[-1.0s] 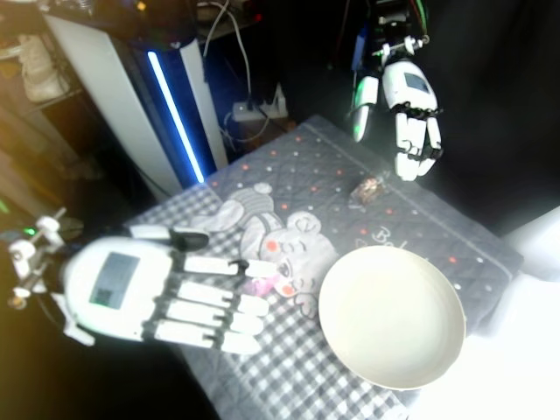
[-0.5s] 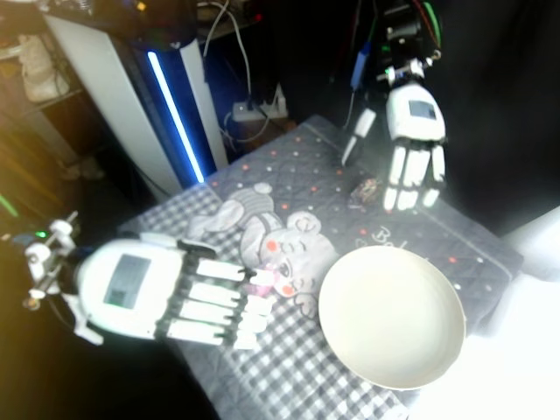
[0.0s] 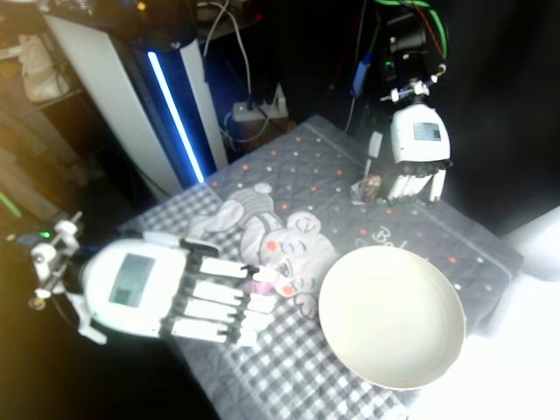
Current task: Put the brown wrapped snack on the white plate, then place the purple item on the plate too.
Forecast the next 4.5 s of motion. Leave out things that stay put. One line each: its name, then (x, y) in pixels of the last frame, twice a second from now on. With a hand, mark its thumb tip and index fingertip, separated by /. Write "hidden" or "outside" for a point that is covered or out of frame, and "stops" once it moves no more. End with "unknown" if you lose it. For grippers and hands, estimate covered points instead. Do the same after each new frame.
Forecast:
brown wrapped snack: (371, 188) (388, 204) (385, 260) (385, 271) stops
purple wrapped snack: (261, 282) (261, 282) (269, 277) (272, 275) (274, 275) (276, 274) (296, 261) (357, 287) (375, 339) (379, 343)
left robot hand: (219, 251)/(277, 276) (220, 253)/(282, 280) (224, 249)/(282, 271) (231, 248)/(287, 268) (241, 260)/(291, 286) (260, 280)/(287, 295) (281, 265)/(316, 284) (342, 271)/(401, 304) (324, 234)/(436, 294) (263, 178)/(359, 198)
right robot hand: (364, 181)/(390, 202) (376, 208)/(422, 216) (361, 220)/(417, 261) (348, 180)/(395, 220) (337, 154)/(381, 193) (336, 157)/(375, 193) (330, 154)/(370, 193) (328, 157)/(366, 196) (333, 150)/(372, 185) (348, 118)/(396, 146)

